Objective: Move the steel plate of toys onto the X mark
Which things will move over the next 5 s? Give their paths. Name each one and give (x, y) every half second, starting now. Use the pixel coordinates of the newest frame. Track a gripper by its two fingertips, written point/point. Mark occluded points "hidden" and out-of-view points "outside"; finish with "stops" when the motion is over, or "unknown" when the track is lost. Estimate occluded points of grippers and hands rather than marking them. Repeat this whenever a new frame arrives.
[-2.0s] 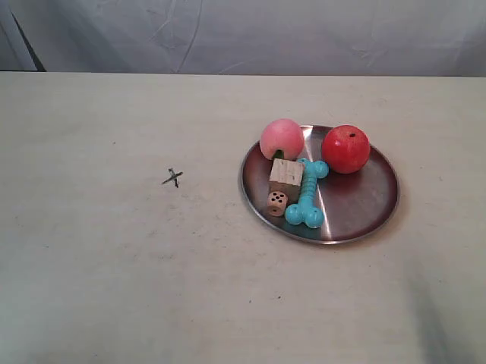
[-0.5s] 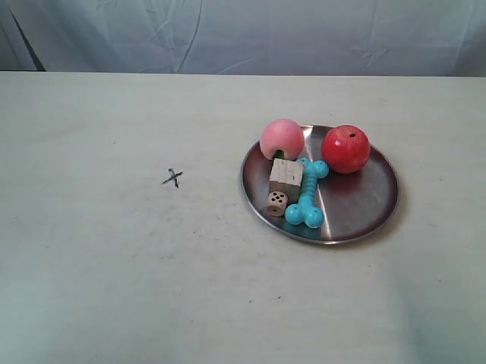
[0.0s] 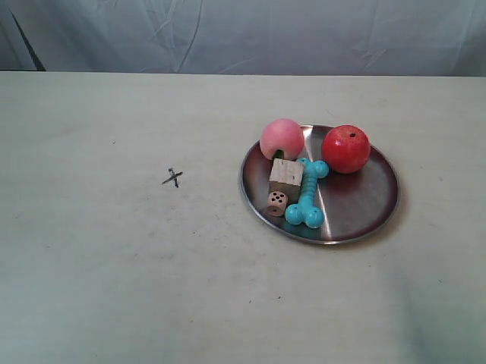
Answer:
round steel plate: (320, 184) (320, 184) (320, 184) (320, 184) (320, 184) (320, 184) (320, 184) (320, 184) (321, 184) (324, 184) (311, 177)
pink toy peach: (282, 140) (282, 140) (282, 140) (282, 140) (282, 140) (282, 140) (282, 140) (282, 140) (283, 140) (285, 139) (278, 130)
turquoise toy bone: (308, 193) (308, 193) (308, 193) (308, 193) (308, 193) (308, 193) (308, 193) (308, 193) (309, 194) (311, 194) (297, 187)
wooden cube: (286, 180) (286, 180) (286, 180) (286, 180) (286, 180) (286, 180) (286, 180) (286, 180) (288, 180) (289, 179) (277, 172)
small wooden die: (277, 203) (277, 203) (277, 203) (277, 203) (277, 203) (277, 203) (277, 203) (277, 203) (279, 203) (281, 203) (266, 196)
robot's left gripper: outside outside outside (129, 2)/(129, 2) (225, 83)/(225, 83) (235, 123)/(235, 123) (239, 161)/(250, 155) (232, 173)/(252, 165) (238, 183)/(258, 175) (255, 186)/(264, 183) (251, 180)/(255, 178)
robot's right gripper: outside outside outside (455, 127)/(456, 127) (423, 136)/(424, 136) (430, 163)/(431, 163) (398, 171)/(416, 176) (380, 181)/(411, 192) (377, 183)/(407, 196) (379, 188)/(398, 197) (384, 195)/(388, 198)

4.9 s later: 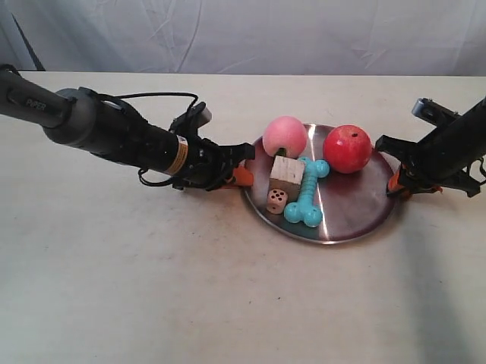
round steel plate: (321, 184) (272, 151) (219, 166) (196, 174) (176, 182) (158, 189) stops
pink toy peach: (285, 137) (253, 102) (176, 133) (181, 131) (174, 141) (164, 147) (144, 138) stops
red toy apple: (347, 149) (315, 132) (246, 199) (225, 205) (205, 207) (188, 209) (182, 208) stops
turquoise toy bone: (307, 193) (259, 167) (211, 190) (189, 196) (170, 203) (153, 209) (148, 209) stops
wooden cube: (286, 177) (241, 150) (188, 177) (167, 179) (145, 189) (126, 198) (121, 198) stops
small wooden die: (276, 201) (226, 174) (177, 203) (154, 205) (134, 216) (117, 225) (112, 224) stops
robot's left gripper: (254, 183)/(259, 181) (212, 144)/(214, 143) (156, 174)/(158, 173) (129, 169)/(131, 168) (100, 187)/(102, 186) (88, 198)/(99, 191) (84, 198)/(106, 182) (78, 189)/(101, 174) (79, 180)/(94, 168) (80, 111)/(80, 111) (50, 42)/(51, 42)
robot's right gripper: (387, 195)/(391, 197) (341, 179)/(346, 180) (291, 184)/(294, 185) (269, 191)/(273, 192) (244, 191)/(247, 192) (232, 191)/(235, 192) (228, 190)/(232, 191) (219, 184)/(247, 188) (238, 162)/(263, 162) (277, 53)/(278, 53) (431, 34)/(431, 34)

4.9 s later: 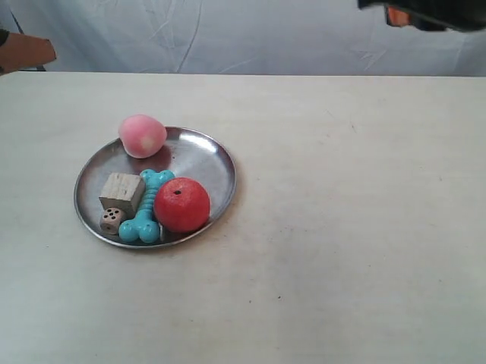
robot's left gripper: (54, 51)/(54, 51) (50, 50)/(50, 50) (85, 68)/(85, 68) (93, 73)/(93, 73) (94, 81)/(94, 81) (92, 81)/(92, 81) (91, 71)/(92, 71) (98, 75)/(99, 74) outside outside outside
robot's right gripper: (394, 16)/(394, 16) outside outside outside outside outside outside stops

